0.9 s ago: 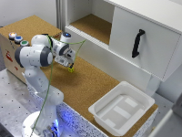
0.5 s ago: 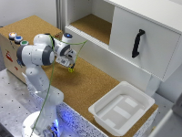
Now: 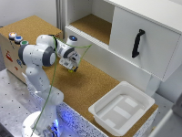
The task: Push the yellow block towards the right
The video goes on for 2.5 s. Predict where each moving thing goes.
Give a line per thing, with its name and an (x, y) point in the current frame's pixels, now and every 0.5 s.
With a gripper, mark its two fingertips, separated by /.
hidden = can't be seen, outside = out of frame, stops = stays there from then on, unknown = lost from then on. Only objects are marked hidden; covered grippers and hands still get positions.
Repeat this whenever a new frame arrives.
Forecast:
yellow block: (71, 69) (74, 71) (77, 72) (80, 73) (82, 75) (84, 76)
gripper: (68, 64)/(68, 64) (72, 67)/(72, 67) (76, 68)/(76, 68) (79, 68)/(79, 68) (82, 69)/(82, 69) (84, 70)/(84, 70)

